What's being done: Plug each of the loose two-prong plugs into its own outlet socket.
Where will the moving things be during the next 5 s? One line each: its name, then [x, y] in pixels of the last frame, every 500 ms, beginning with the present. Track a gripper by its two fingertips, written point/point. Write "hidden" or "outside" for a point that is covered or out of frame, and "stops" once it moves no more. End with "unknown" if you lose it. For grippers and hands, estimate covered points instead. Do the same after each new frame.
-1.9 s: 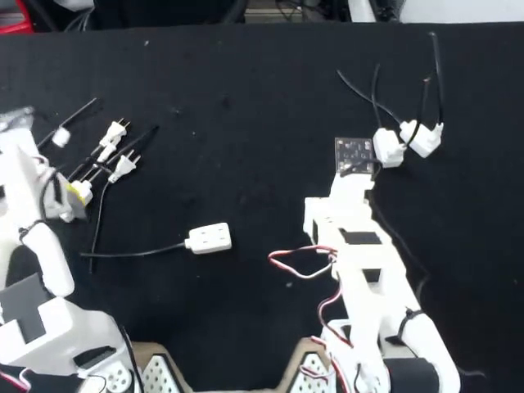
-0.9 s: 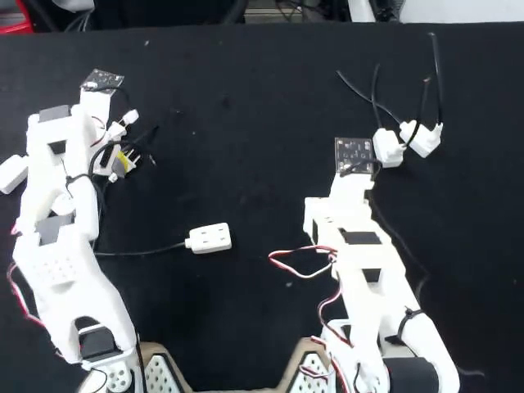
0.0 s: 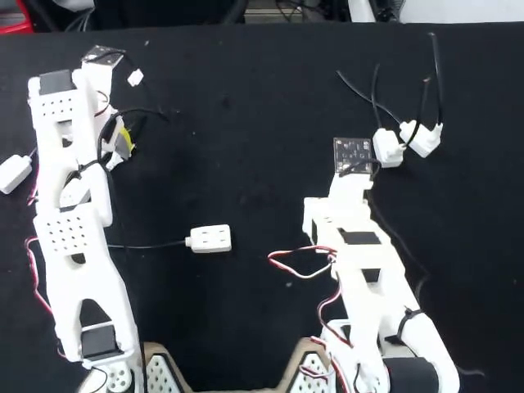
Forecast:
white outlet socket with black cord: [209, 239] [209, 239] [209, 239] [209, 239] [212, 244] [213, 248] stops
left gripper: [126, 139]/[102, 146] [131, 153]/[107, 156] [116, 142]/[99, 144] [101, 131]/[92, 133] [91, 146]/[82, 147] [43, 203]/[34, 203] [88, 212]/[79, 211] [157, 206]/[149, 205] [180, 212]/[171, 210] [199, 216]/[190, 214] [221, 226]/[215, 222]
right gripper: [320, 210]/[331, 210] [320, 210]/[331, 210] [320, 210]/[331, 210] [320, 210]/[331, 210] [320, 210]/[331, 210] [319, 206]/[331, 206] [305, 203]/[320, 201] [287, 199]/[306, 196] [287, 199]/[306, 196] [287, 199]/[306, 196] [300, 197]/[319, 196]

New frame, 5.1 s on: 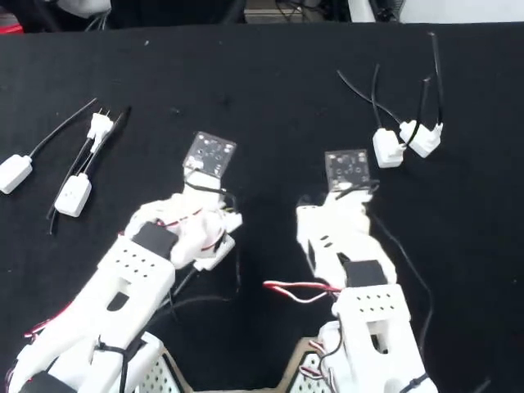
white two-prong plug with black cord: hidden [270, 246] [277, 257] [278, 260] [278, 260] [278, 260] [278, 260] [278, 260] [278, 260] hidden hidden
white outlet socket with black cord: [213, 252] [213, 252] [214, 249] [213, 244] [207, 237] stops
left gripper: [227, 229]/[220, 224] [256, 252]/[250, 245] [225, 260]/[211, 244] [206, 259]/[193, 244] [184, 234]/[177, 232] [184, 234]/[177, 232] [186, 228]/[178, 226] stops
right gripper: [304, 196]/[323, 196] [313, 194]/[331, 194] [301, 196]/[320, 195] [296, 196]/[316, 195] [295, 197]/[314, 196] [284, 215]/[304, 212] [274, 233]/[294, 231] [272, 243]/[289, 240] [270, 253]/[284, 249] [276, 248]/[288, 243] [290, 233]/[297, 226]

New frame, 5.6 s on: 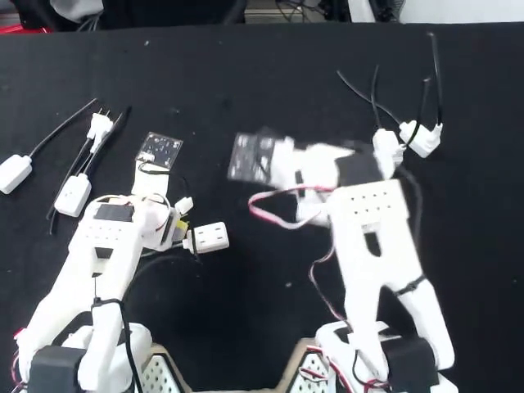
left gripper: [186, 227]/[178, 224] [186, 226]/[178, 223] [186, 225]/[178, 222] [186, 223]/[178, 221] [186, 223]/[178, 221] [186, 223]/[178, 221] [186, 223]/[178, 221] [186, 223]/[178, 221] [166, 194]/[158, 192] [176, 188]/[168, 184] [180, 190]/[172, 187]
right gripper: [305, 214]/[308, 205] [301, 223]/[305, 215] [296, 232]/[301, 224] [292, 241]/[298, 233] [291, 243]/[297, 235] [290, 243]/[296, 236] [289, 238]/[296, 231] [288, 233]/[296, 226] [219, 228]/[227, 220] [187, 227]/[195, 219] [189, 229]/[197, 221]

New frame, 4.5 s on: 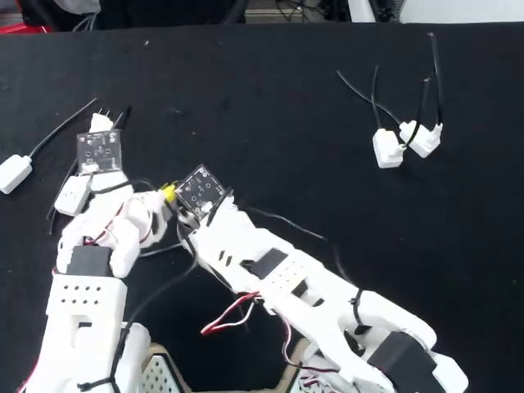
white two-prong plug with black cord: [187, 219] [190, 221] [192, 222] [192, 223] [195, 223] [195, 224] [195, 226] [196, 228] [198, 229] stops
left gripper: [176, 188]/[168, 184] [180, 190]/[172, 187] [184, 192]/[176, 189] [185, 192]/[177, 188] [194, 194]/[186, 191] [196, 195]/[187, 192] [194, 200]/[185, 197] [187, 203]/[179, 199] [173, 198]/[165, 195] [159, 193]/[150, 190] [150, 189]/[142, 188]
right gripper: [187, 227]/[195, 219] [189, 229]/[197, 221] [191, 230]/[199, 222] [192, 231]/[200, 223] [193, 231]/[201, 223] [193, 232]/[201, 223] [194, 233]/[202, 225] [195, 234]/[203, 226] [196, 235]/[205, 226] [198, 236]/[206, 228] [206, 237]/[215, 229]

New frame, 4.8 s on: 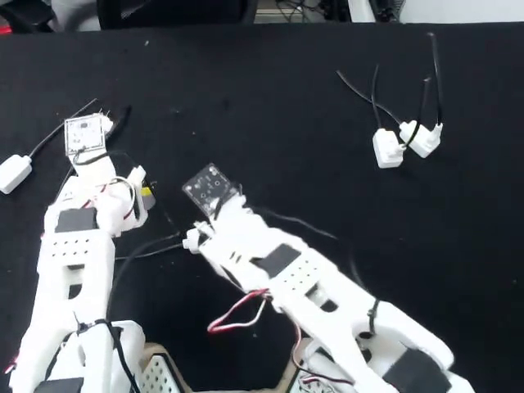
white outlet socket with black cord: [207, 237] [207, 237] [207, 237] [207, 237] [207, 237] [211, 239] [215, 240] [217, 241] [217, 237] [216, 231] [217, 231]
left gripper: [150, 189]/[142, 188] [150, 189]/[142, 188] [157, 195]/[148, 194] [174, 210]/[165, 210] [174, 209]/[165, 209] [184, 214]/[175, 213] [194, 219]/[185, 218] [171, 217]/[162, 216] [150, 223]/[141, 222] [150, 240]/[141, 238] [150, 243]/[141, 242]
right gripper: [199, 237]/[207, 228] [217, 238]/[226, 230] [229, 239]/[238, 232] [232, 242]/[240, 235] [232, 242]/[241, 235] [232, 242]/[241, 235] [232, 242]/[241, 235] [240, 241]/[249, 234] [241, 235]/[250, 229] [232, 228]/[242, 222] [229, 224]/[240, 218]

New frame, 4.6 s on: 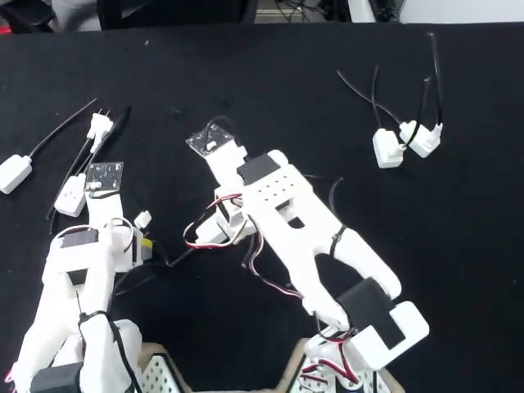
right gripper: [230, 227]/[240, 220] [229, 224]/[240, 217] [227, 221]/[240, 214] [227, 221]/[240, 214] [224, 216]/[237, 210] [224, 216]/[238, 210] [225, 218]/[238, 211] [225, 219]/[238, 213] [224, 216]/[237, 210] stops

